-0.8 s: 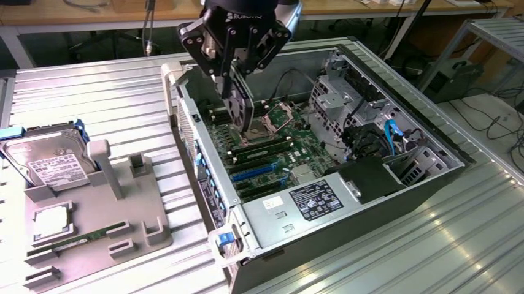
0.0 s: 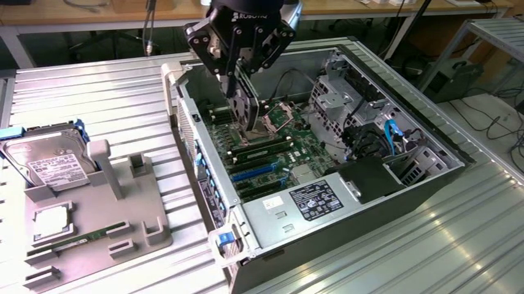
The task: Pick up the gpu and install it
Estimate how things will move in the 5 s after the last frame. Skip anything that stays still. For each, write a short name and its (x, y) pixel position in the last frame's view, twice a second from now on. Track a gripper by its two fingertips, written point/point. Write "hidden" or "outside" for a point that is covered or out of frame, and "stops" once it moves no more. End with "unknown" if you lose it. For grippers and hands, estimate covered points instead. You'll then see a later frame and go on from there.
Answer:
graphics card with fan: (241, 96) (243, 96) (246, 95) (249, 94) (252, 93) (256, 92) (260, 91) (263, 91) (265, 90) (268, 89) (271, 89)
gripper: (241, 93)/(229, 95) (243, 93)/(232, 95) (246, 92)/(234, 94) (249, 92)/(238, 94) (252, 91)/(241, 93) (255, 91)/(244, 93) (260, 90)/(249, 92) (263, 89)/(252, 91) (266, 89)/(255, 91) (268, 89)/(257, 90) (271, 88)/(260, 90)

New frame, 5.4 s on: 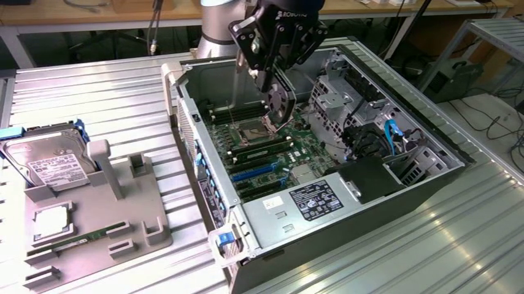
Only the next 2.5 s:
graphics card with fan: (273, 88) (276, 88) (281, 87) (287, 86) (290, 85) (294, 83)
gripper: (274, 88)/(263, 89) (277, 87)/(266, 89) (281, 87)/(271, 88) (287, 86)/(277, 87) (291, 85)/(281, 87) (295, 85)/(285, 86)

